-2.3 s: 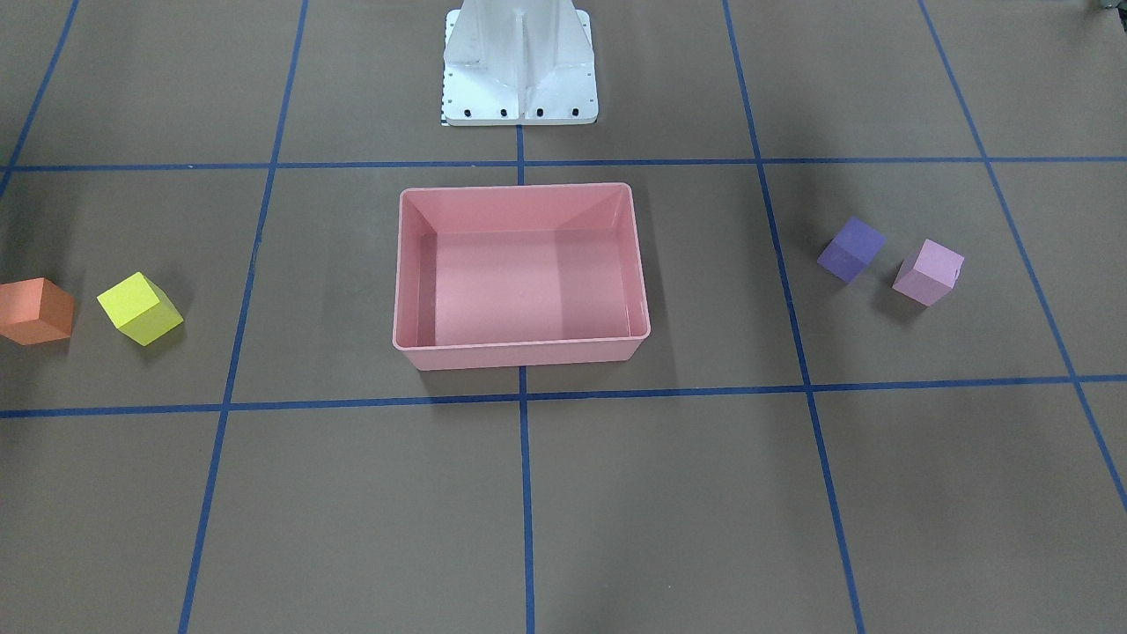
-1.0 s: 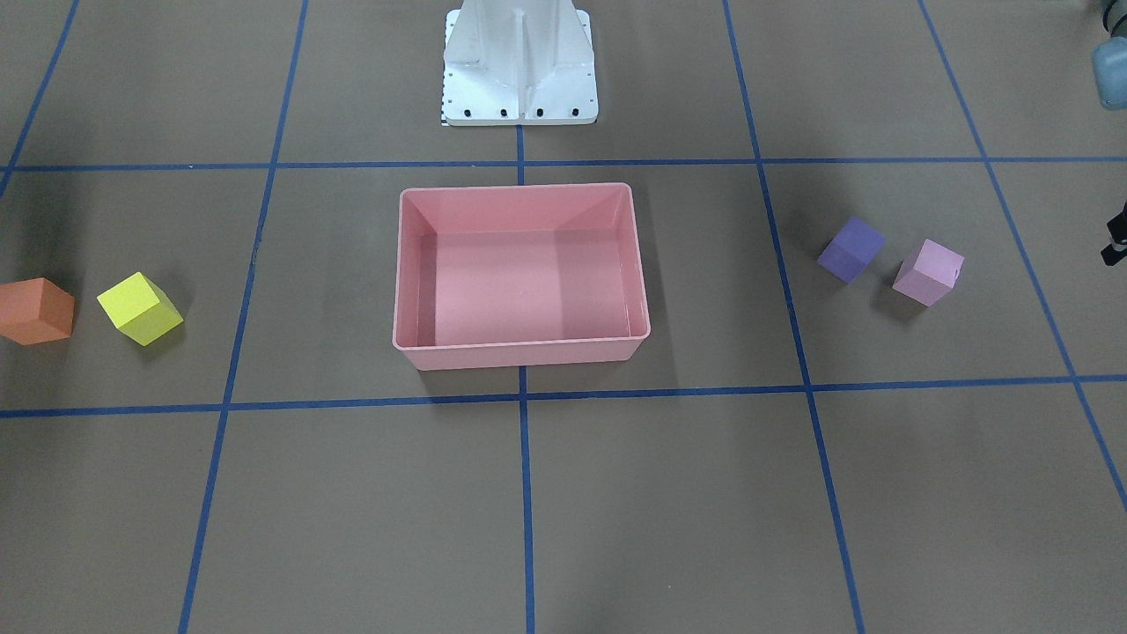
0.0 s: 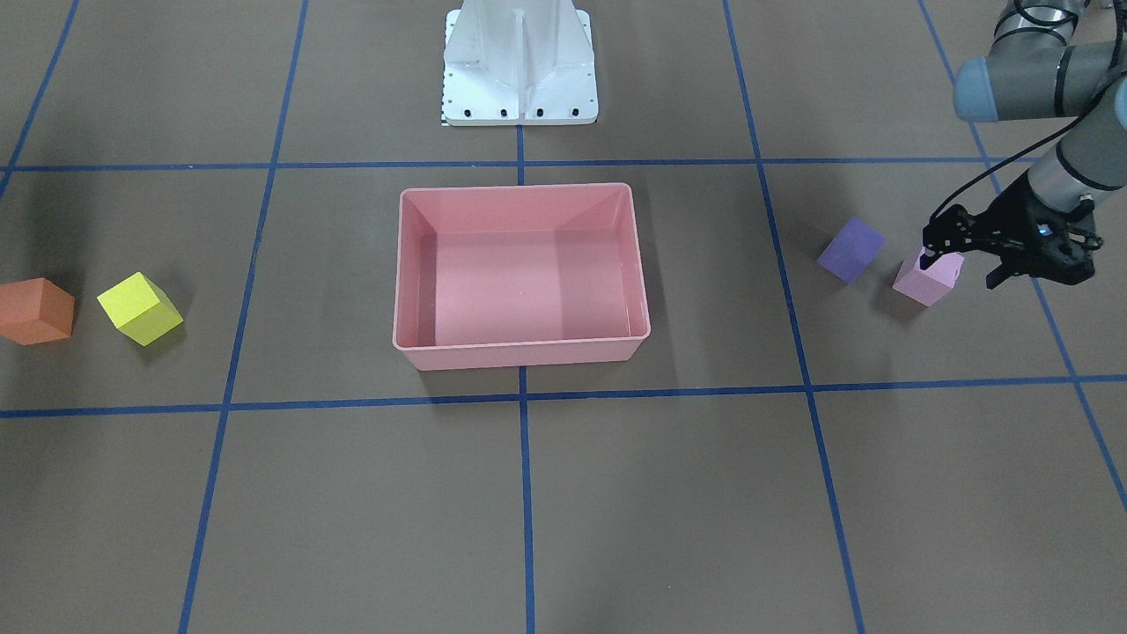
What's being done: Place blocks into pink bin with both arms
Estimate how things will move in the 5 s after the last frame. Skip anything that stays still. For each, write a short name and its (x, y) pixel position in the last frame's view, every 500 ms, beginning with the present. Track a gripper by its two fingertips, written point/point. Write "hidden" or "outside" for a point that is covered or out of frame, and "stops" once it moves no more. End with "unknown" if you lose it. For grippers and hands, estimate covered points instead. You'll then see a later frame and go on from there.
light pink block: (928, 273) (928, 273) (928, 273) (927, 273) (927, 273) (920, 270) (902, 261) (884, 252) (833, 241) (728, 226) (623, 211)
robot's left gripper: (986, 285)/(924, 267) (971, 279)/(910, 259) (974, 275)/(914, 255) (974, 276)/(914, 257) (966, 278)/(907, 259) (943, 278)/(896, 264) (983, 271)/(944, 262) (1000, 259)/(955, 257) (802, 226)/(761, 233) (655, 196)/(615, 206) (586, 198)/(546, 209)
robot's right gripper: outside outside outside outside outside outside outside outside (17, 314)/outside (125, 309)/(53, 341) (160, 301)/(92, 335)

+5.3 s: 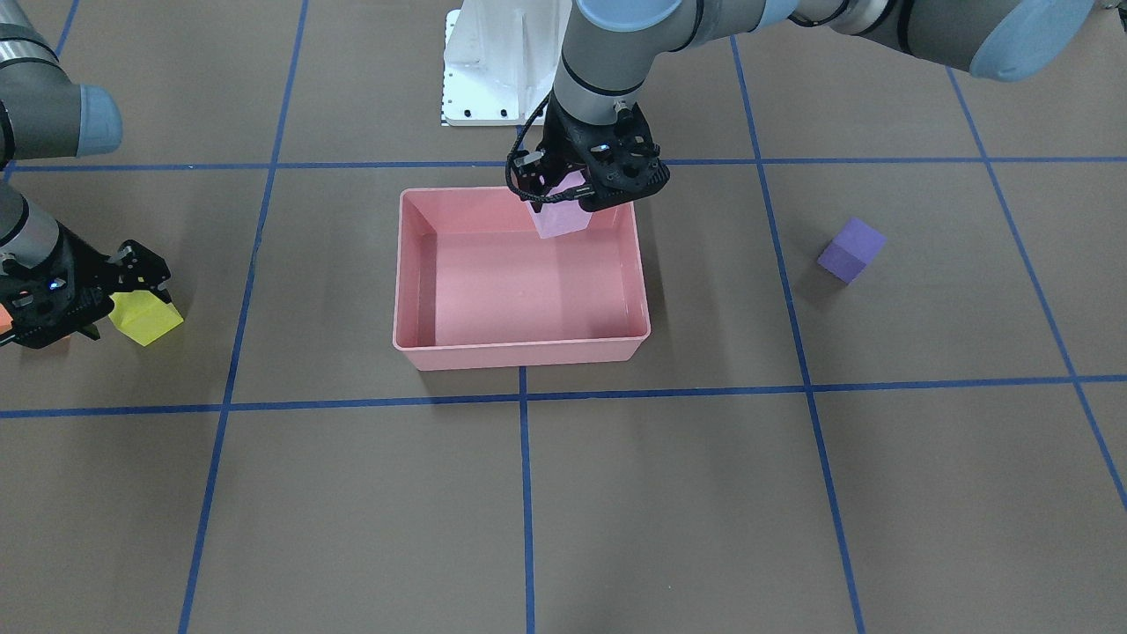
light pink block: (560, 202) (548, 202) (537, 203) (532, 204) (532, 219) (532, 234) stops
yellow block: (141, 308) (141, 308) (141, 308) (141, 308) (130, 305) (120, 302) (140, 293) (262, 268) (404, 241) (437, 240) (453, 243)
robot's left gripper: (577, 197)/(537, 209) (564, 193)/(524, 204) (553, 196)/(513, 206) (549, 197)/(510, 207) (548, 199)/(507, 209) (553, 194)/(488, 206) (612, 198)/(541, 203) (763, 178)/(691, 176) (828, 168)/(757, 157) (855, 173)/(787, 156) (895, 181)/(829, 163)
robot's right gripper: (164, 300)/(98, 333) (166, 297)/(101, 329) (159, 295)/(95, 325) (166, 290)/(104, 319) (163, 295)/(123, 314) (143, 288)/(99, 307) (147, 279)/(104, 300) (287, 249)/(244, 264) (430, 228)/(388, 237) (471, 224)/(431, 229) (471, 236)/(431, 239)

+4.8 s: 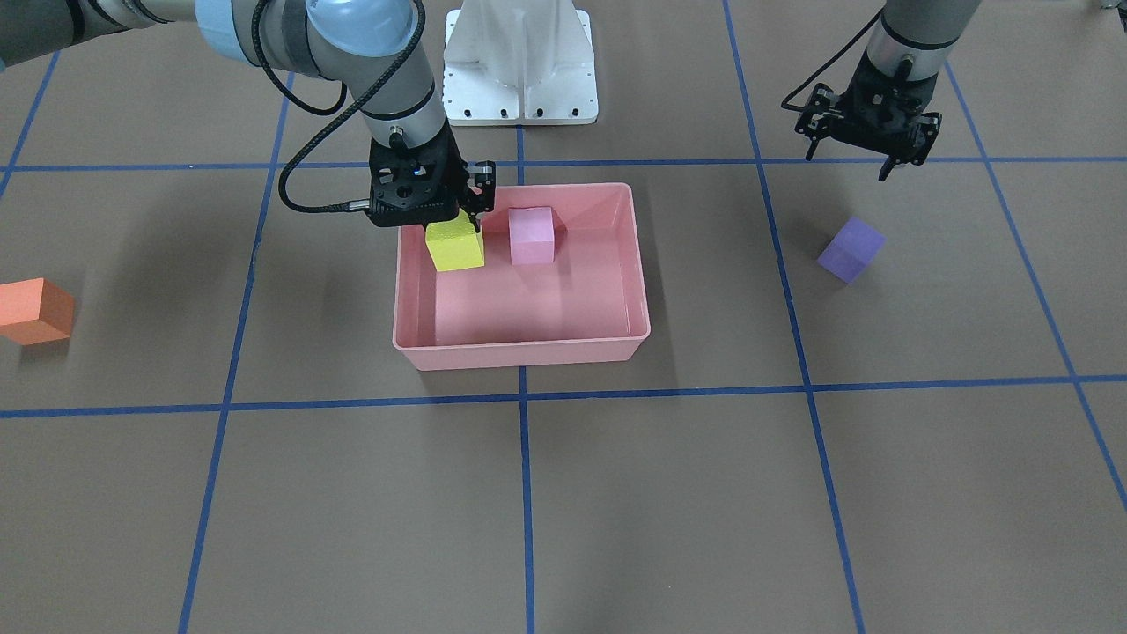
yellow block: (454, 240) (452, 246) (451, 253) (472, 262) (490, 269) stops
robot's left gripper: (879, 178)/(812, 159) (893, 199)/(829, 185) (884, 223)/(823, 208) (884, 225)/(823, 210) (884, 236)/(823, 222) (880, 245)/(821, 231) (875, 246)/(816, 232) (876, 251)/(818, 237) stops
robot's right gripper: (474, 230)/(434, 234) (469, 240)/(429, 243) (468, 244)/(428, 246) (480, 241)/(427, 243) (488, 234)/(423, 236) (473, 222)/(404, 227) (366, 220)/(285, 225) (254, 234)/(164, 240) (233, 236)/(140, 242) (233, 237)/(141, 243) (203, 242)/(108, 251)

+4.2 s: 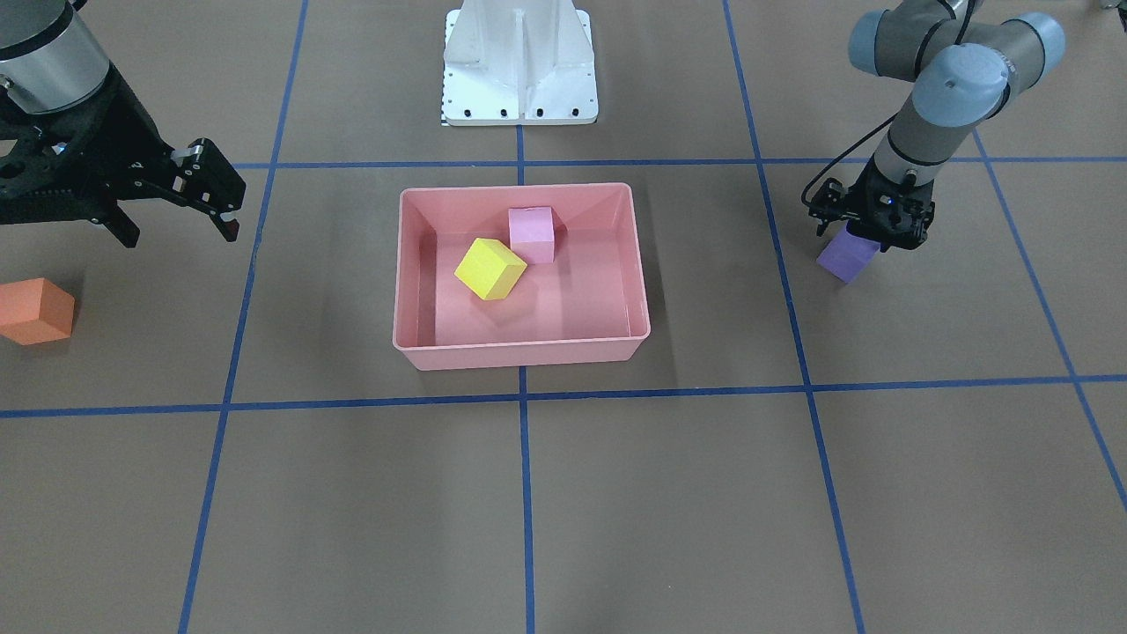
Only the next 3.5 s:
purple block: (852, 250) (852, 251) (851, 252) (857, 249) (869, 245) (828, 243) (782, 240) (736, 238)
robot's left gripper: (880, 250)/(822, 234) (885, 250)/(826, 234) (883, 256)/(825, 241) (873, 259)/(825, 247) (886, 253)/(847, 244) (853, 255)/(807, 249) (796, 241)/(746, 238) (762, 237)/(712, 234)
robot's right gripper: (233, 237)/(141, 243) (228, 238)/(135, 245) (179, 246)/(83, 256) (88, 265)/outside (19, 261)/outside outside (1, 284)/outside (20, 290)/outside

